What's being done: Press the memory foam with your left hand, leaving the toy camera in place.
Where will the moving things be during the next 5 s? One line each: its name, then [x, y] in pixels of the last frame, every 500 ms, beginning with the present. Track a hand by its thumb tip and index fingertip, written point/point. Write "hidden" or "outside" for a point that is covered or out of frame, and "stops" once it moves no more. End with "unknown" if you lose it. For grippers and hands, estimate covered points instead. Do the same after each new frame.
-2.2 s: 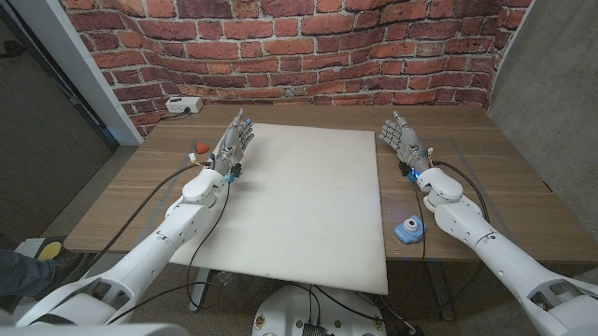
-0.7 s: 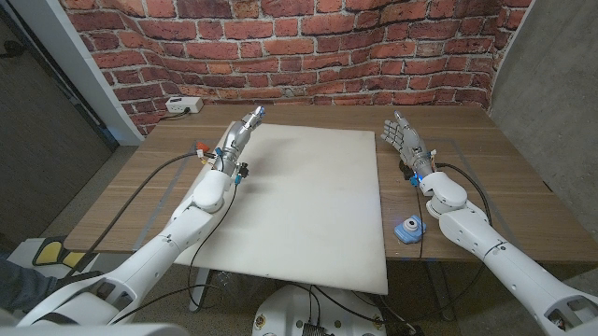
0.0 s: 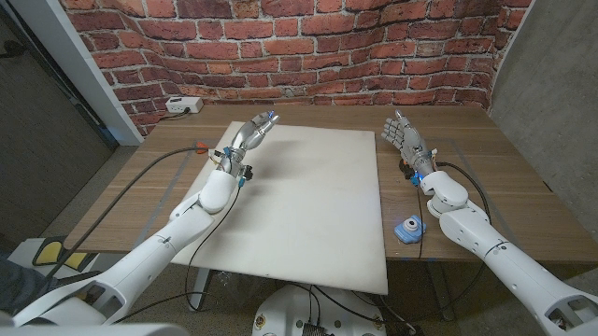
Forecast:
left robot hand: [278, 117]/[272, 113] [288, 125]/[279, 117] [298, 134]/[286, 121] [305, 141]/[290, 125] [308, 149]/[294, 133] [310, 155]/[296, 142] [312, 161]/[298, 148] [314, 165]/[300, 152] [316, 169]/[302, 156] [317, 172]/[304, 160] [317, 176]/[305, 162]

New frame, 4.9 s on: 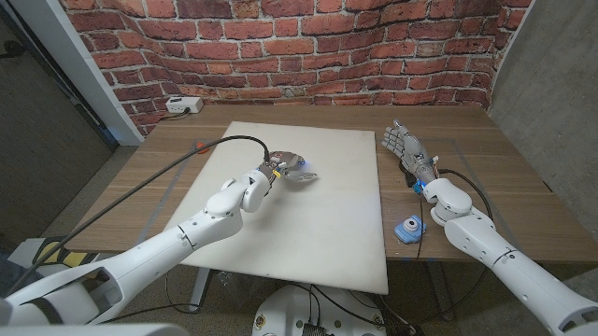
left robot hand: [317, 175]/[305, 162] [318, 176]/[305, 162] [318, 176]/[306, 162] [319, 175]/[308, 162] [319, 176]/[308, 163] [318, 176]/[306, 163] [317, 174]/[305, 161] [317, 162]/[304, 151] [317, 150]/[304, 140] [309, 139]/[299, 131] [300, 128]/[292, 125]

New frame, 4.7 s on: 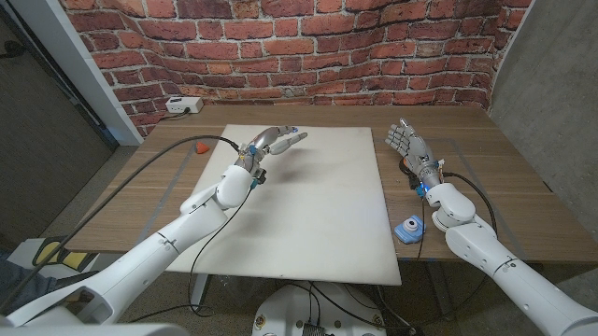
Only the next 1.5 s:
left robot hand: [306, 134]/[297, 129] [296, 123]/[289, 122] [288, 118]/[287, 119] [280, 113]/[284, 116]

